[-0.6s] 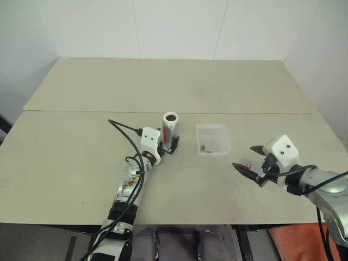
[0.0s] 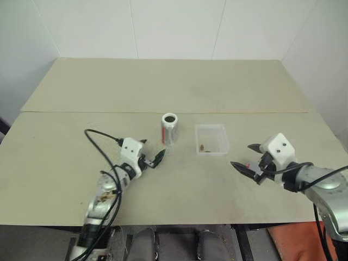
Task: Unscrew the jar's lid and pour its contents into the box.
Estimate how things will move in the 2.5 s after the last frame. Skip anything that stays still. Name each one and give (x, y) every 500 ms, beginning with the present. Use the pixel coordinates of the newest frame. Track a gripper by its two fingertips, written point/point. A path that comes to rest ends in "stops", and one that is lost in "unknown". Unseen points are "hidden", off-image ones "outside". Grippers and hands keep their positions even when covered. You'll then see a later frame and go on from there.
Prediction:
left gripper: (147, 140)/(165, 149) (119, 159)/(130, 180) (107, 157)/(116, 182) (110, 157)/(116, 184) (103, 158)/(109, 185) (93, 167)/(102, 194)
right gripper: (247, 146)/(230, 162) (263, 148)/(249, 170) (276, 140)/(263, 164) (254, 148)/(242, 171) (232, 148)/(222, 173) (223, 154)/(215, 179)

